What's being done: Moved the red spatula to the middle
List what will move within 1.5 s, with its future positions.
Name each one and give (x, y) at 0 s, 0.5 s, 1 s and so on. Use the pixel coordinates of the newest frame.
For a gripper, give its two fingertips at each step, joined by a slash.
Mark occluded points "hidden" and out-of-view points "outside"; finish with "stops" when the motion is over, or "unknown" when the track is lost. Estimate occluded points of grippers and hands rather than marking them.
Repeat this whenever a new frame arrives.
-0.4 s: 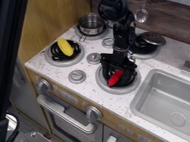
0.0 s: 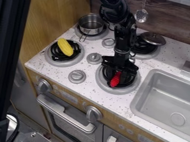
red-handled metal spatula: (120, 74) (115, 72) (93, 55) (86, 59)
black robot gripper: (110, 79)/(122, 83) (106, 76)/(117, 80) (85, 60)/(96, 63) (78, 64)/(88, 67)

